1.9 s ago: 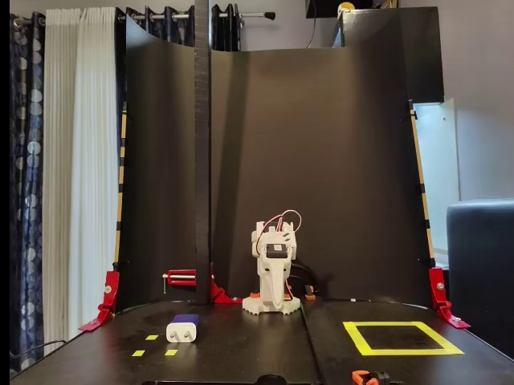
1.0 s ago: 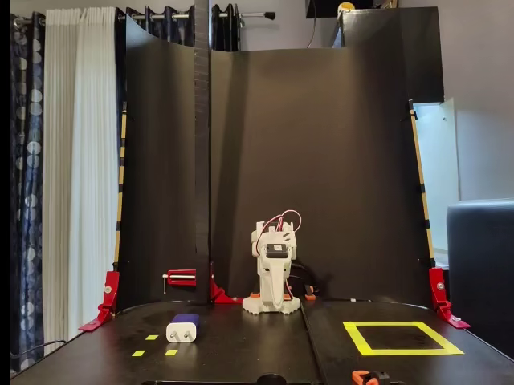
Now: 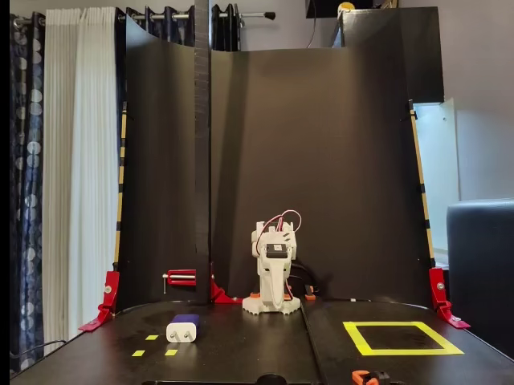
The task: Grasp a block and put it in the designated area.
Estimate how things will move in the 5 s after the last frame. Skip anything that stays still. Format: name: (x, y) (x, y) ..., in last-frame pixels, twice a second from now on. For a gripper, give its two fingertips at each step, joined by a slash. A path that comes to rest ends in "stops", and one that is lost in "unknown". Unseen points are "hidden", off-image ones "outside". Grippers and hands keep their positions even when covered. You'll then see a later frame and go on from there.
gripper: (281, 309)/(281, 309) (282, 309)/(282, 309) (282, 309)/(282, 309) (281, 310)/(281, 310) (262, 277)/(262, 277) (245, 282)/(245, 282) (224, 280)/(224, 280) (192, 288)/(192, 288) (166, 309)/(166, 309) (168, 310)/(171, 310) (164, 314)/(197, 317)

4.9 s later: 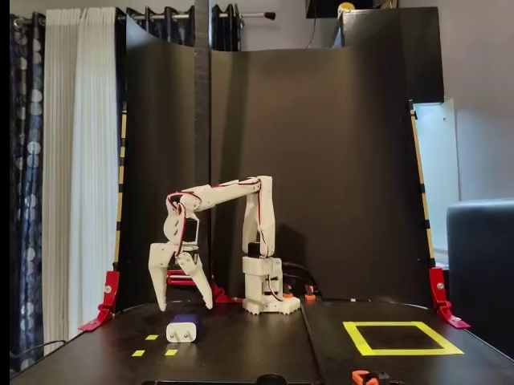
blue and white plug adapter: (183, 328) (183, 328) (183, 328) (182, 328) (183, 326) (198, 307) (216, 294) (260, 296) (313, 294) (358, 304) (385, 313)
gripper: (164, 312)/(197, 315) (167, 324)/(200, 325) (167, 336)/(201, 336) (168, 340)/(190, 339) (170, 336)/(192, 335) (180, 312)/(202, 313) (203, 302)/(225, 303) (247, 305)/(271, 306) (304, 305)/(328, 305) (352, 311)/(375, 311) (376, 322)/(400, 322)

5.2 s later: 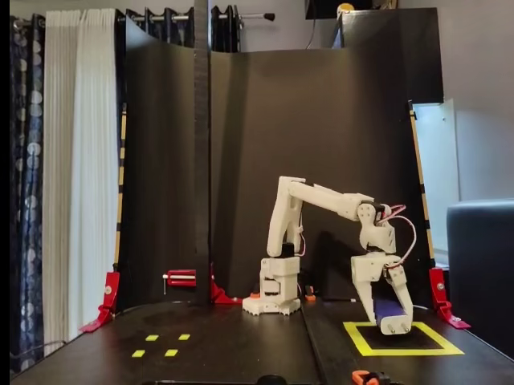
blue and white plug adapter: (391, 317) (390, 328) stops
gripper: (381, 327)/(404, 326) (378, 341)/(402, 342) (376, 343)/(403, 345) (371, 336)/(412, 340) (373, 299)/(415, 297) (371, 288)/(391, 286) (360, 277)/(360, 277) (307, 239)/(307, 238) (270, 224)/(270, 224) (272, 237)/(272, 237) (274, 266)/(274, 266)

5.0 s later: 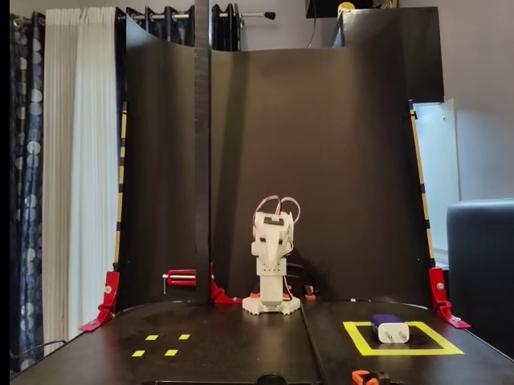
gripper: (274, 266)/(274, 266) (276, 295)/(276, 295) (278, 310)/(278, 310) stops

